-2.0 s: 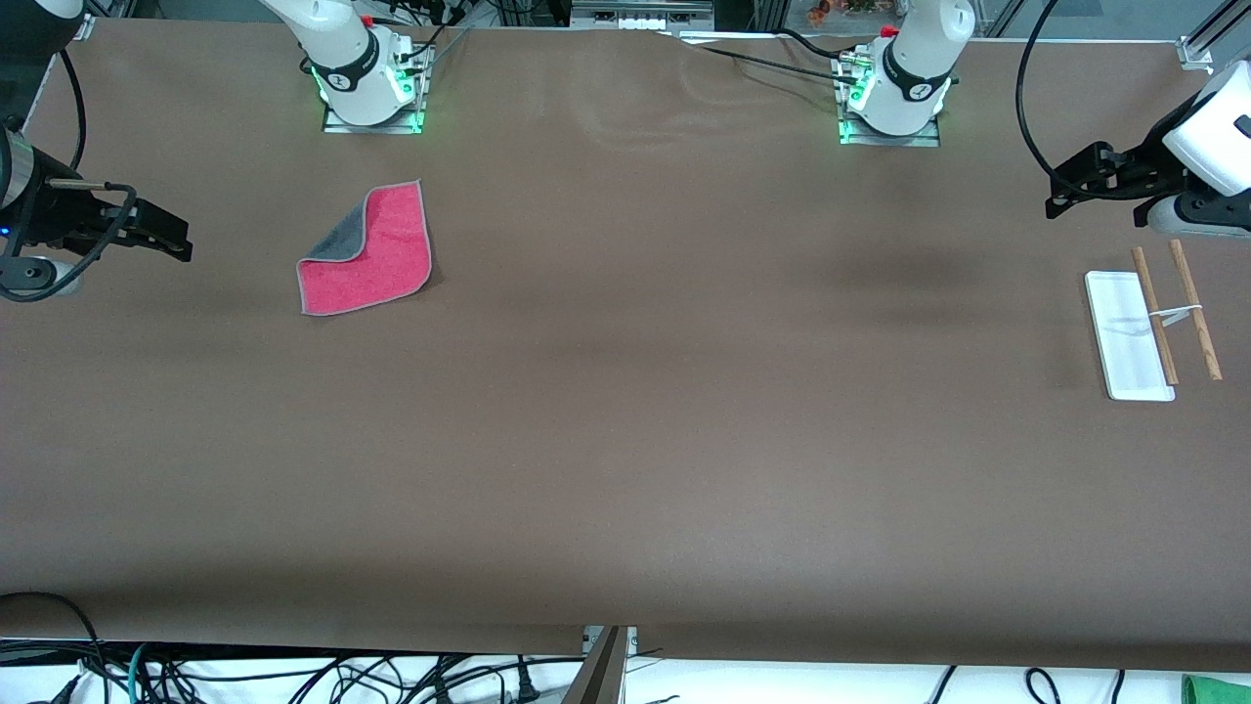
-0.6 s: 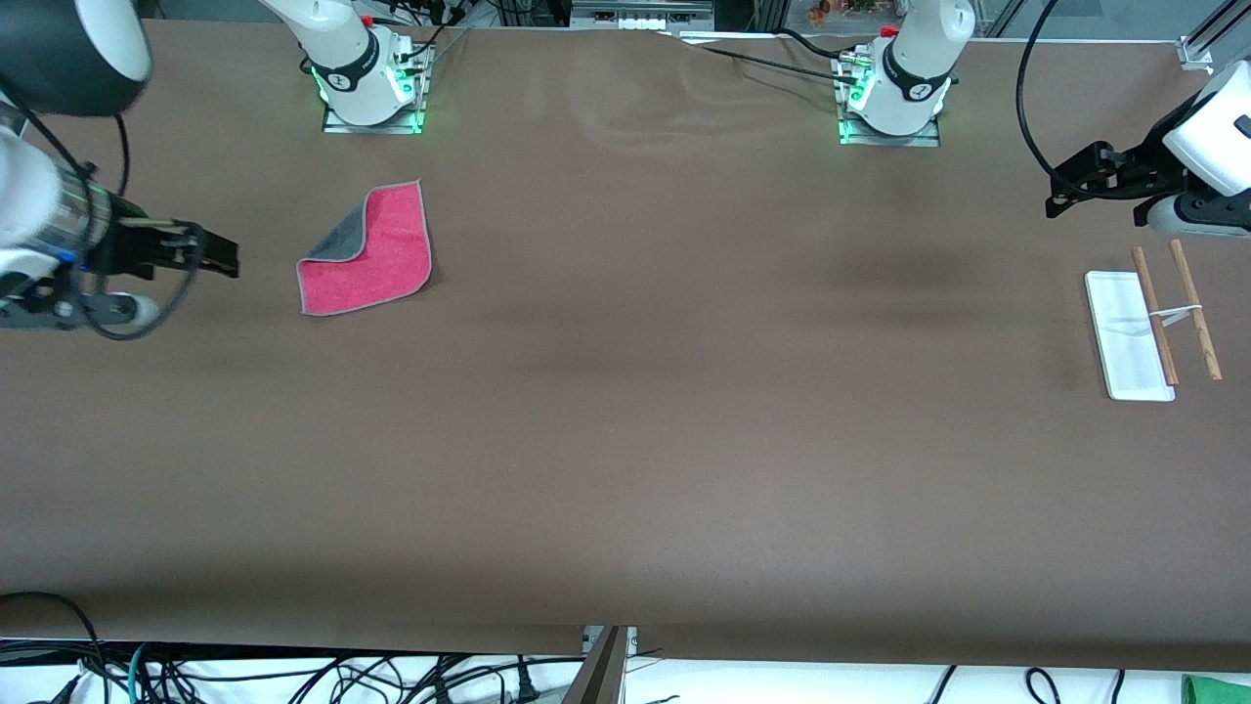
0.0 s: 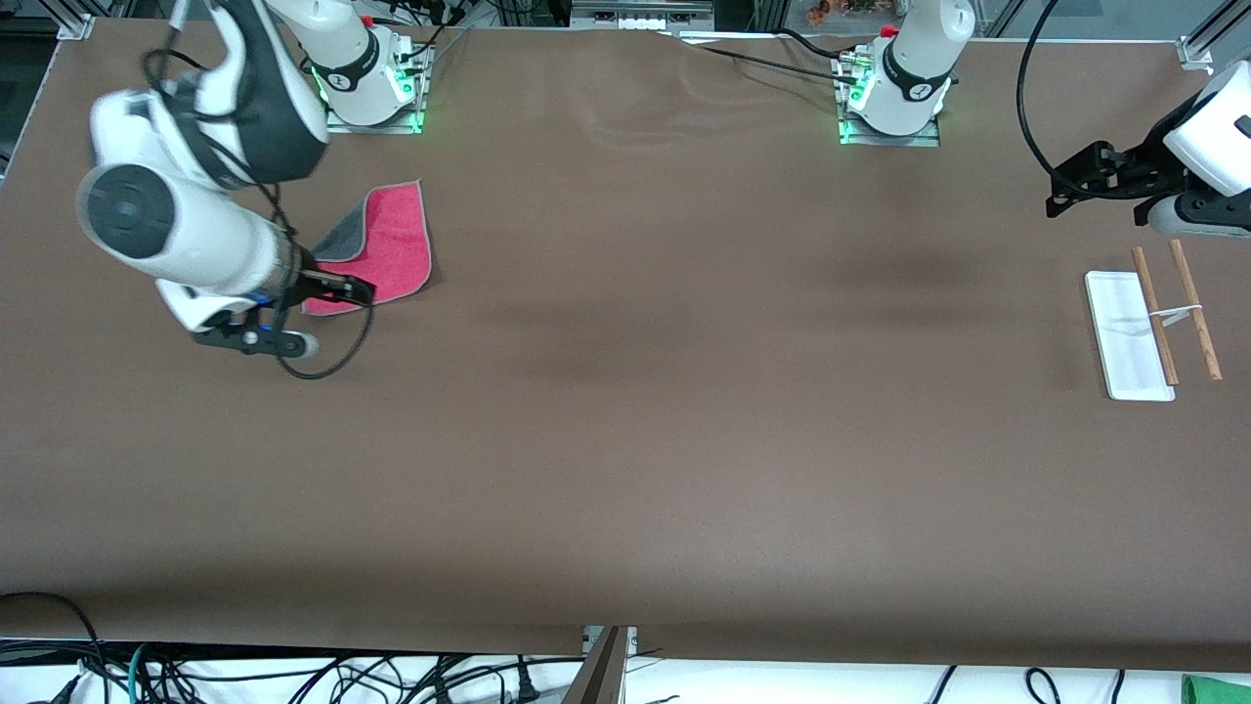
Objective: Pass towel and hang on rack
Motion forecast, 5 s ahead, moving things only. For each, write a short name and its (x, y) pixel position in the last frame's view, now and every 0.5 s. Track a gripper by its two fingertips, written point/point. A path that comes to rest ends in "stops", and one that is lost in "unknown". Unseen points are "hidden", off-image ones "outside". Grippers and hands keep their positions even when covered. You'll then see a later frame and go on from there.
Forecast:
pink and grey towel: (373, 254) (373, 254) (373, 254) (373, 254) (373, 254) (373, 254) (380, 256) (412, 266) (444, 276) (444, 198) (527, 176)
robot's left gripper: (1051, 209)/(1132, 216) (1053, 209)/(1134, 216) (1053, 209)/(1134, 216) (1053, 209)/(1134, 216) (1054, 209)/(1135, 216) (1054, 209)/(1135, 216) (1054, 209)/(1135, 216) (1054, 209)/(1135, 216) (1054, 209)/(1135, 216) (1041, 207)/(1121, 217) (1002, 199)/(1070, 226)
robot's right gripper: (301, 289)/(364, 300) (368, 282)/(418, 301) (388, 272)/(433, 293) (404, 272)/(448, 293) (415, 274)/(444, 287) (429, 278)/(432, 279) (430, 277)/(430, 277) (416, 273)/(417, 274) (397, 212)/(397, 212) (413, 122)/(414, 123) (494, 77)/(496, 76)

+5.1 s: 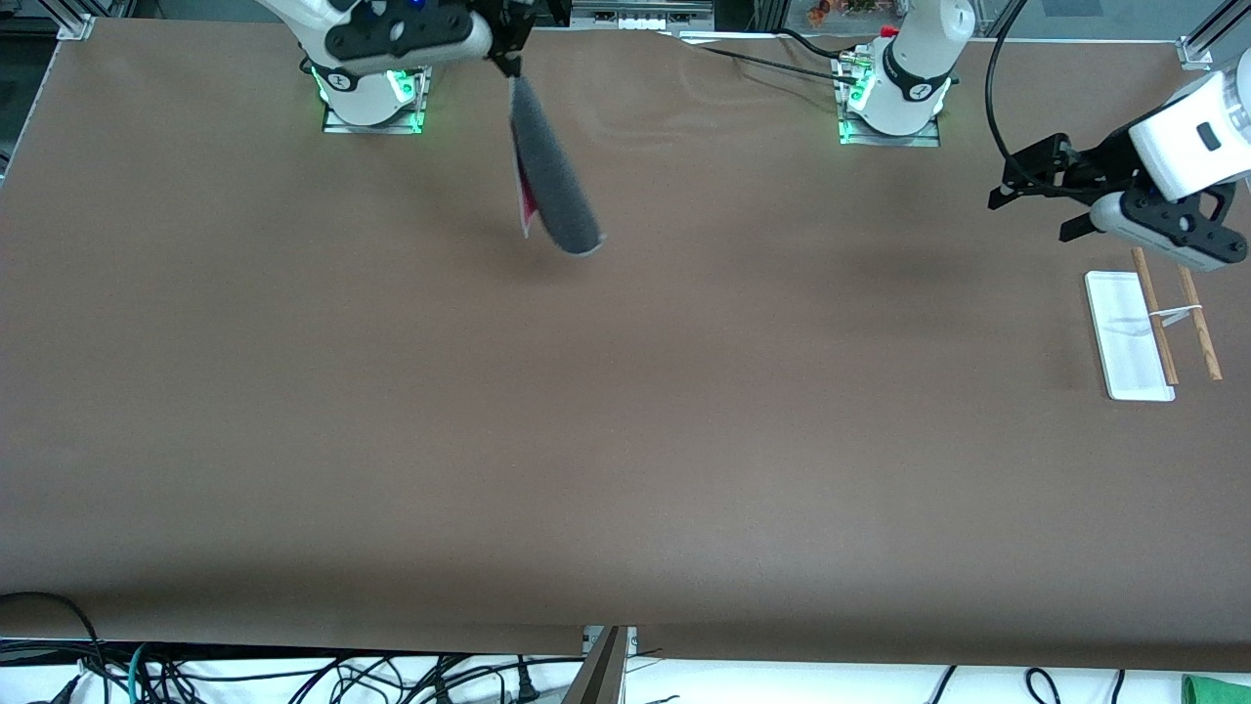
pink and grey towel: (549, 174) (613, 119) (670, 112) (719, 78) (744, 61) (748, 66) (713, 95) (676, 138) (699, 147) (705, 133) (695, 123)
robot's left gripper: (993, 202)/(1059, 231) (956, 206)/(1006, 255) (878, 184)/(900, 255) (793, 142)/(785, 225) (799, 97)/(767, 178) (810, 79)/(769, 155) (738, 89)/(705, 157) (721, 95)/(706, 125) (758, 112)/(731, 189) (755, 136)/(735, 215) (712, 122)/(687, 200)
robot's right gripper: (515, 68)/(516, 68) outside outside outside outside outside outside outside outside outside outside

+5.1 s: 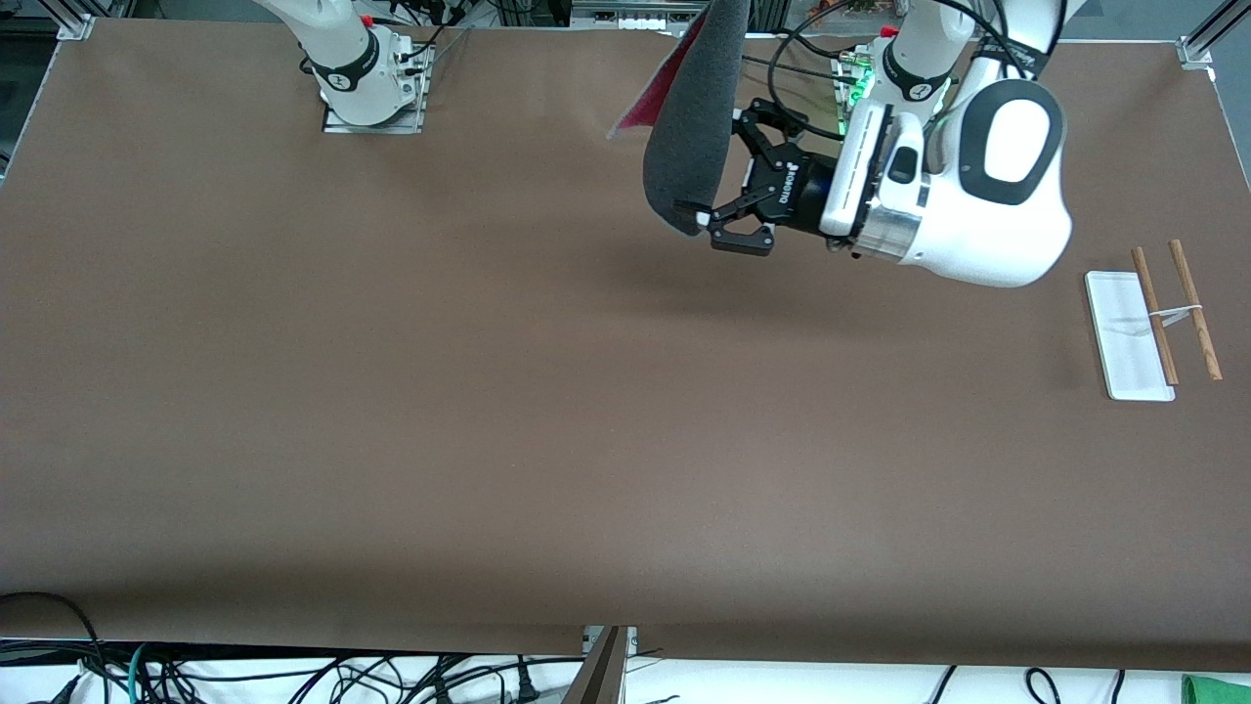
pink and grey towel: (692, 121) (693, 123) (704, 113) (719, 126) (760, 153) (833, 193) (957, 253) (1093, 303) (1165, 304) (1177, 296) (1174, 294)
robot's left gripper: (700, 123)/(676, 202) (669, 136)/(654, 188) (689, 162)/(688, 165) (710, 160)/(709, 162) (720, 162)/(720, 164) (826, 203)/(826, 206) (955, 258)/(955, 260) (1124, 309)/(1124, 311) (1213, 308)/(1214, 310) (1208, 299)/(1209, 300) (1221, 294)/(1226, 305)
robot's right gripper: outside outside outside outside (691, 4)/outside (545, 126)/(625, 78) (319, 216)/(390, 195) (226, 242)/(300, 241) (171, 245)/(249, 254) (121, 242)/(203, 258) (129, 242)/(208, 257)

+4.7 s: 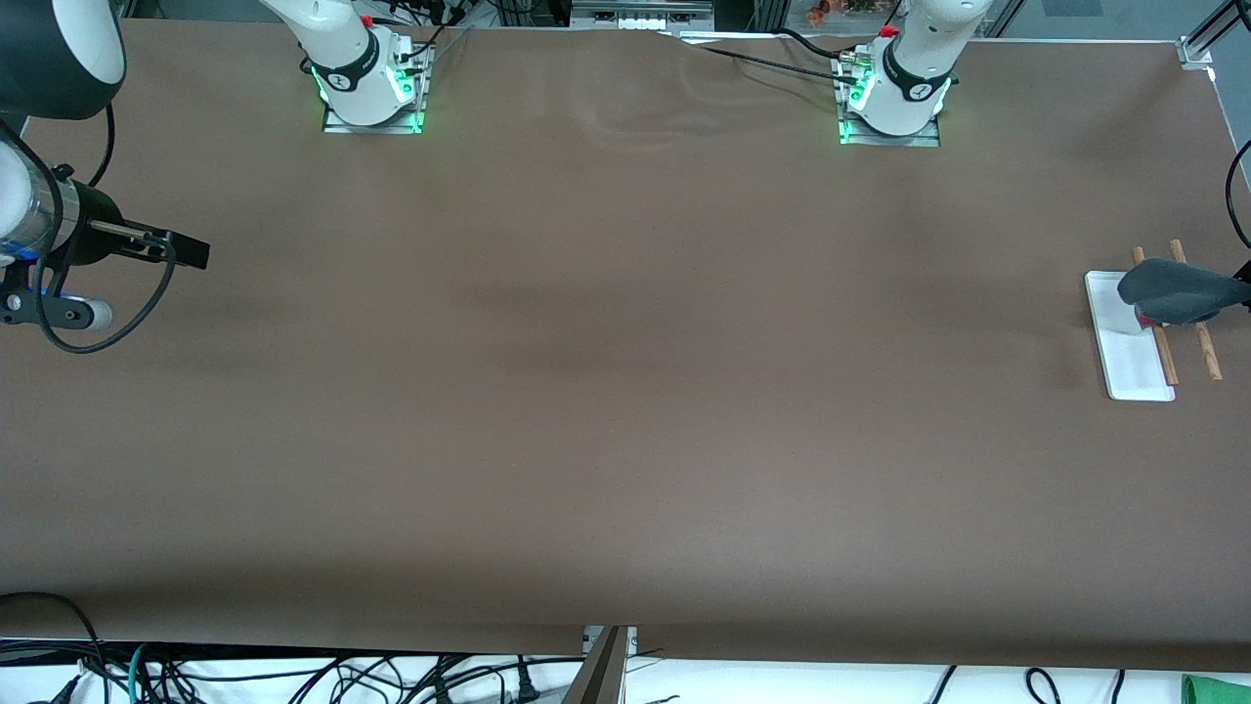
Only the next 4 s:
robot's left gripper: (1213, 298)/(1214, 299) (1220, 290)/(1231, 313) (1231, 278)/outside outside outside (1161, 311)/(1215, 361) (1022, 312)/(1091, 336) (1022, 283)/(1099, 294) (1004, 268)/(1078, 272)
robot's right gripper: (121, 244)/(202, 260) (130, 241)/(209, 253) (121, 246)/(201, 254) (104, 240)/(185, 250) (109, 219)/(190, 228) (97, 211)/(179, 215) (103, 209)/(184, 212) stops

